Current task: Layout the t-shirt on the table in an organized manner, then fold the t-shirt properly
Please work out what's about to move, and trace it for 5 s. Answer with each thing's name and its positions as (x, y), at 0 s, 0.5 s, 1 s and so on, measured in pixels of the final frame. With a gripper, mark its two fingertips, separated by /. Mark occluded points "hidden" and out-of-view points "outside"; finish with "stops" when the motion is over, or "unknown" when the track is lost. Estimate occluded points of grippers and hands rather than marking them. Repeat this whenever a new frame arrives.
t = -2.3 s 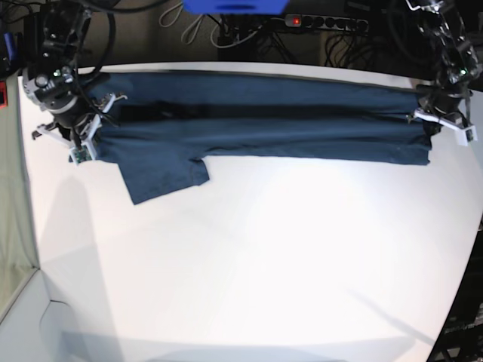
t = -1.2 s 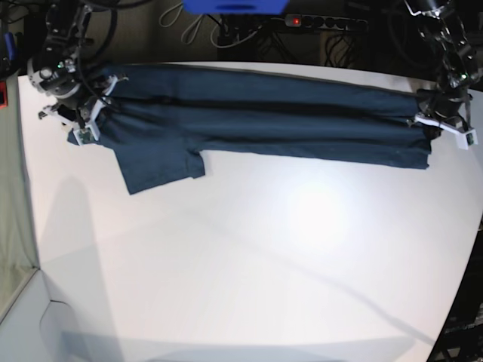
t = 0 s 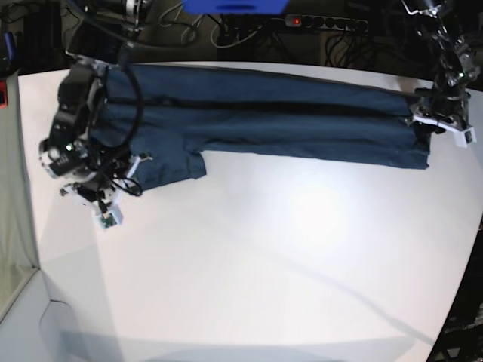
robot's right gripper: (135, 189)/(117, 195) (152, 189)/(136, 193) (147, 186)/(146, 186) (129, 187)/(127, 187) (105, 159)/(103, 159) (85, 123)/(84, 123) (102, 128)/(91, 130) (105, 138)/(85, 143) (116, 137)/(90, 145) (120, 137)/(95, 144) (115, 140)/(113, 140)

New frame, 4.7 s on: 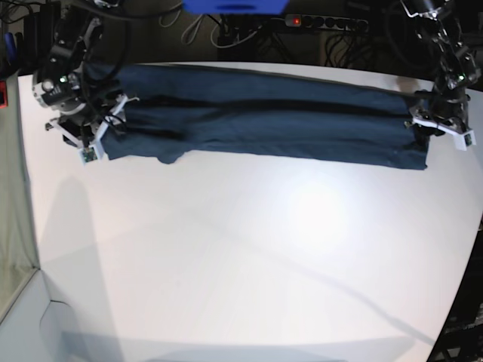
dark blue t-shirt: (241, 115) (241, 115) (243, 114) (244, 113) (244, 113) (244, 113) (242, 115) (241, 122) (219, 125) (201, 123) (198, 123)
robot's left gripper: (433, 137)/(419, 143) (433, 137)/(419, 143) (434, 137)/(419, 143) (433, 137)/(419, 143) (434, 134)/(413, 143) (426, 137)/(410, 143) (411, 142)/(408, 143) (406, 165)/(403, 166) (326, 163)/(323, 163) (243, 151)/(240, 149) (224, 151)/(221, 150)
robot's right gripper: (121, 133)/(99, 139) (109, 142)/(107, 143) (109, 110)/(107, 110) (100, 97)/(98, 98) (110, 93)/(108, 94) (111, 93)/(109, 94) (112, 104)/(110, 104) (117, 113)/(116, 113) stops

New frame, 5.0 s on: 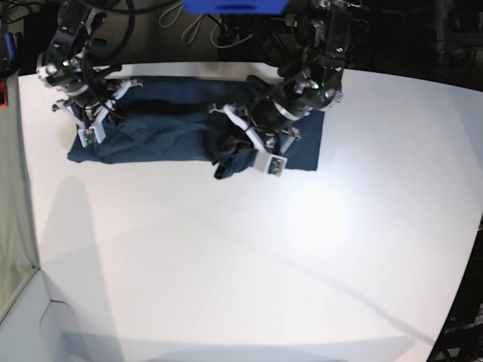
dark blue t-shirt: (198, 123) (195, 122) (196, 123) (197, 123) (197, 123) (196, 122) (197, 124) (199, 127) (199, 127) (198, 127) (212, 125)
robot's left gripper: (224, 151)/(221, 150) (215, 147)/(203, 142) (233, 173)/(215, 165) (304, 153)/(294, 151) (303, 152)/(294, 151) (303, 150)/(294, 148) (304, 147)/(294, 146) (304, 145)/(295, 144) (307, 143)/(298, 141) (321, 145)/(312, 143) (355, 128)/(347, 128)
robot's right gripper: (119, 115)/(117, 115) (119, 115)/(117, 115) (119, 115)/(118, 115) (127, 114)/(107, 119) (120, 118)/(92, 125) (97, 124)/(70, 126) (104, 126)/(74, 128) (105, 128)/(90, 129) (101, 132)/(98, 132) (91, 147)/(87, 147) (138, 139)/(135, 141)

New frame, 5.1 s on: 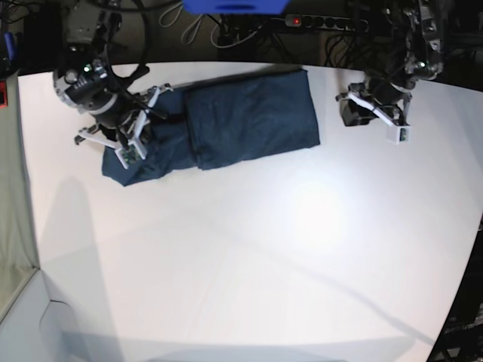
dark blue t-shirt: (215, 125) (224, 125) (228, 126) (236, 126) (244, 123) (249, 121) (251, 119) (252, 118) (253, 118) (254, 118) (260, 116)
robot's left gripper: (354, 126)/(345, 126) (353, 126)/(344, 127) (317, 126)/(309, 126) (313, 130)/(306, 130) (313, 132)/(305, 132) (314, 132)/(306, 131) (315, 132)/(307, 131) (322, 129)/(314, 129) (379, 121)/(371, 121) (408, 112)/(400, 113) (408, 111)/(399, 112)
robot's right gripper: (147, 140)/(144, 142) (164, 142)/(161, 144) (176, 145)/(173, 147) (237, 137)/(234, 140) (277, 111)/(275, 115) (291, 106)/(289, 110) (298, 101)/(294, 111) (289, 94)/(277, 122) (250, 120)/(237, 139) (275, 135)/(262, 153) (306, 128)/(296, 150)

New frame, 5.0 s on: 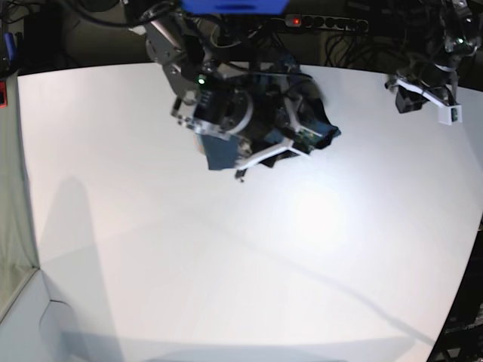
dark blue t-shirt: (260, 116) (260, 116) (260, 116) (260, 116) (260, 116) (260, 116) (256, 117) (243, 121) (228, 130) (212, 143) (195, 155)
robot's left gripper: (408, 111)/(399, 112) (410, 130)/(402, 131) (390, 141)/(383, 143) (375, 143)/(366, 144) (349, 111)/(318, 114) (326, 99)/(292, 103) (307, 118)/(276, 125) (279, 123)/(266, 126) (251, 131)/(246, 130) (250, 165)/(245, 161) (214, 191)/(211, 185)
robot's right gripper: (306, 128)/(296, 150) (287, 101)/(275, 121) (309, 77)/(301, 97) (257, 121)/(244, 140) (231, 133)/(211, 154) (225, 131)/(205, 153) (224, 132)/(205, 154) (210, 138)/(189, 158) (176, 154)/(153, 171) (112, 169)/(87, 178) (80, 154)/(55, 159)

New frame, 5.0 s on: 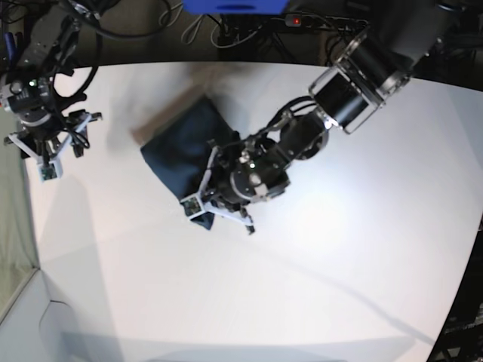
dark blue t-shirt: (195, 155) (193, 161) (186, 158) (186, 161) (186, 162) (187, 160) (188, 159) (189, 158) (189, 158) (194, 157) (195, 157)
robot's left gripper: (214, 191)/(211, 185) (192, 184)/(194, 177) (179, 179)/(180, 173) (173, 201)/(182, 169) (167, 206)/(181, 174) (168, 222)/(178, 188) (200, 306)/(189, 267) (316, 250)/(316, 249) (403, 190)/(403, 189) (411, 168)/(411, 168) (375, 124)/(375, 124)
robot's right gripper: (80, 154)/(55, 159) (69, 147)/(45, 150) (69, 147)/(45, 150) (69, 147)/(45, 150) (72, 143)/(48, 146) (72, 143)/(47, 146) (74, 147)/(50, 150) (118, 168)/(118, 168) (179, 134)/(178, 135) (183, 132)/(182, 132) (148, 122)/(147, 122)

